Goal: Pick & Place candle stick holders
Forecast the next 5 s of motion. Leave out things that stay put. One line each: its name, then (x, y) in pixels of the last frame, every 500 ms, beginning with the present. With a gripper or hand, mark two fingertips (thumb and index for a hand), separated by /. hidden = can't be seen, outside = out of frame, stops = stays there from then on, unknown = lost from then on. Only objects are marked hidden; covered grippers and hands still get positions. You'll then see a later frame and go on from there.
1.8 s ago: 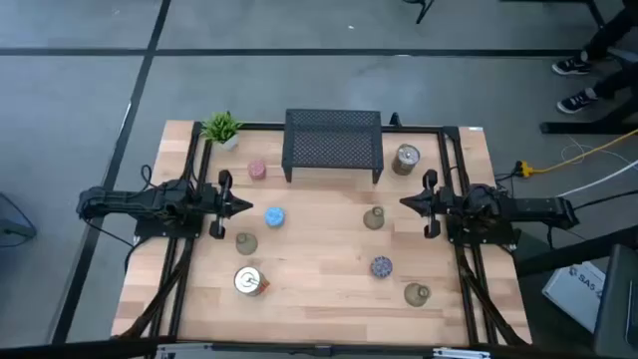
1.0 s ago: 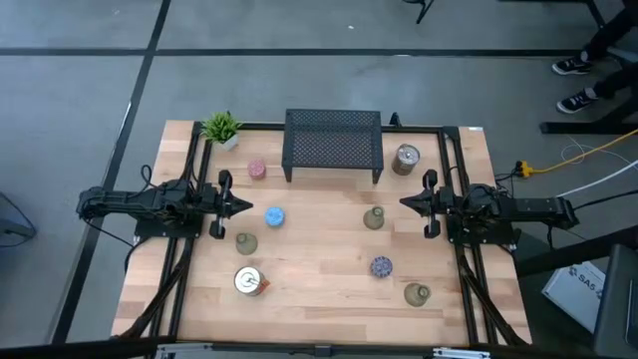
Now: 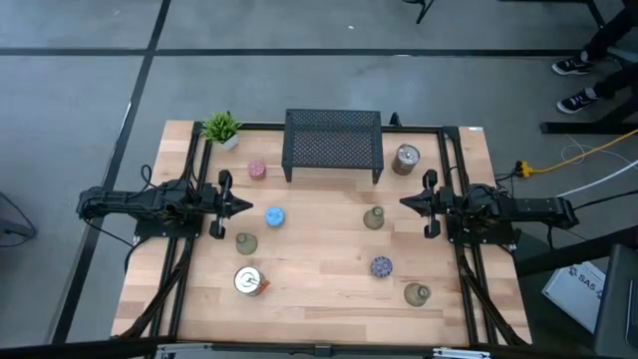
robot's left gripper: (253, 206)/(253, 206) (252, 205)/(252, 205) (248, 199)/(248, 199) (243, 189)/(243, 189) (248, 182)/(248, 182) (251, 174)/(251, 174) (258, 158)/(258, 159) (268, 151)/(268, 151) (268, 145)/(268, 146) (259, 126)/(259, 127) (260, 128)/(261, 129)

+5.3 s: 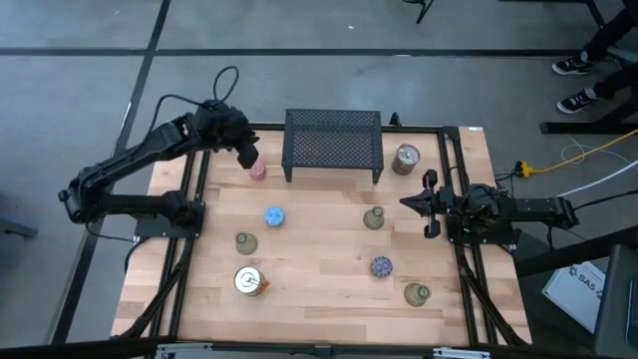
robot's left gripper: (256, 133)/(259, 138) (251, 143)/(259, 153) (246, 142)/(258, 157) (248, 155)/(261, 171) (251, 164)/(263, 181) (249, 158)/(262, 176) stops

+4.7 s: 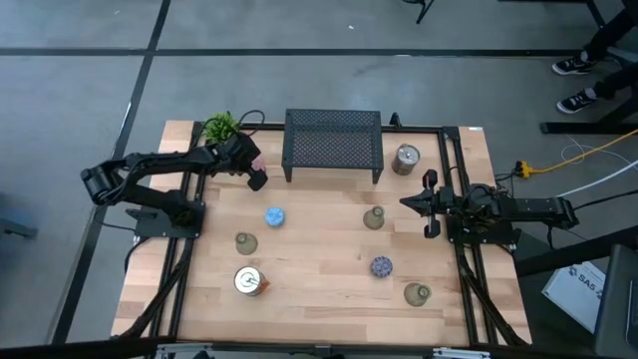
pink round candle tin: (257, 170) (257, 170) (257, 170) (257, 170) (257, 170) (257, 170) (257, 167) (256, 163) (256, 154) (263, 131) (271, 116)
robot's left gripper: (254, 159)/(266, 174) (254, 159)/(267, 175) (259, 158)/(271, 173) (256, 160)/(268, 175) (258, 162)/(268, 174) (258, 162)/(267, 174) (256, 163)/(266, 174) (253, 159)/(264, 170) (254, 148)/(266, 159) (260, 122)/(272, 135) (269, 107)/(281, 122)

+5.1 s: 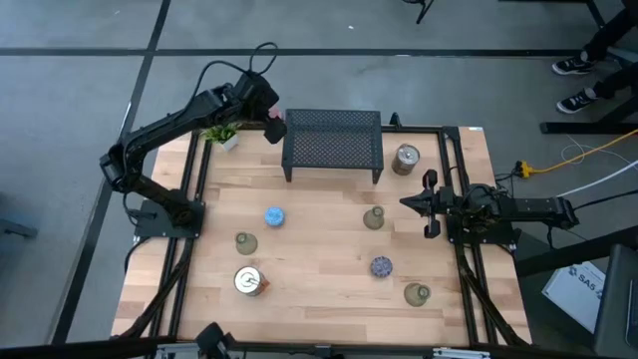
pink round candle tin: (273, 114) (283, 106) (292, 105) (298, 108) (300, 112) stops
human hand: outside (236, 341)/(221, 334) (253, 333)/(238, 326) (262, 329)/(247, 321) (266, 328)/(251, 320) (266, 328)/(250, 318) (267, 327)/(247, 315) (264, 329)/(241, 317) outside outside outside
robot's left gripper: (271, 106)/(283, 120) (281, 98)/(292, 112) (294, 96)/(305, 108) (297, 102)/(307, 115) (301, 105)/(311, 118) (301, 105)/(311, 118) (300, 104)/(311, 118) (296, 100)/(307, 116) (292, 99)/(303, 117) (287, 123)/(293, 143) (287, 151)/(294, 171)

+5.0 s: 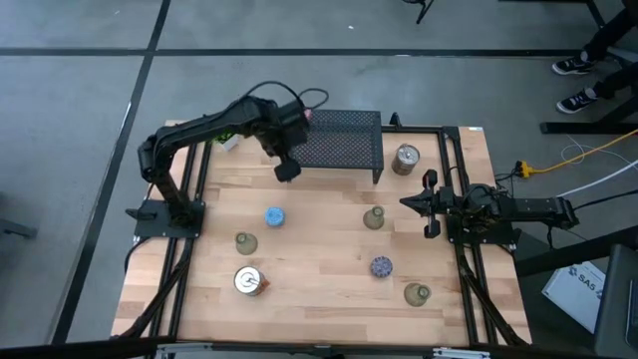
robot's left gripper: (287, 151)/(294, 171) (284, 170)/(292, 192) (270, 191)/(279, 215) (273, 192)/(284, 215) (274, 197)/(285, 220) (272, 199)/(283, 221) (268, 207)/(278, 229) (269, 211)/(279, 232) stops

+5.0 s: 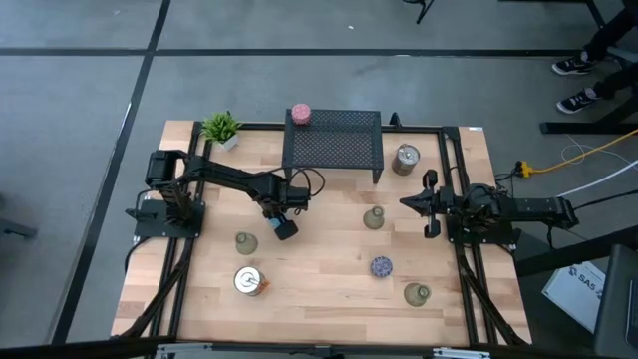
light blue round candle tin: (277, 219) (276, 219) (275, 218) (275, 218) (275, 218) (274, 215) (277, 204) (281, 182) (281, 156) (282, 143) (292, 138)
robot's left gripper: (273, 210)/(284, 230) (272, 209)/(283, 229) (271, 209)/(282, 228) (272, 211)/(281, 227) (272, 212)/(280, 227) (270, 209)/(279, 225) (276, 201)/(285, 217) (277, 174)/(288, 189) (275, 152)/(290, 163) (277, 139)/(292, 150) (285, 135)/(299, 146)

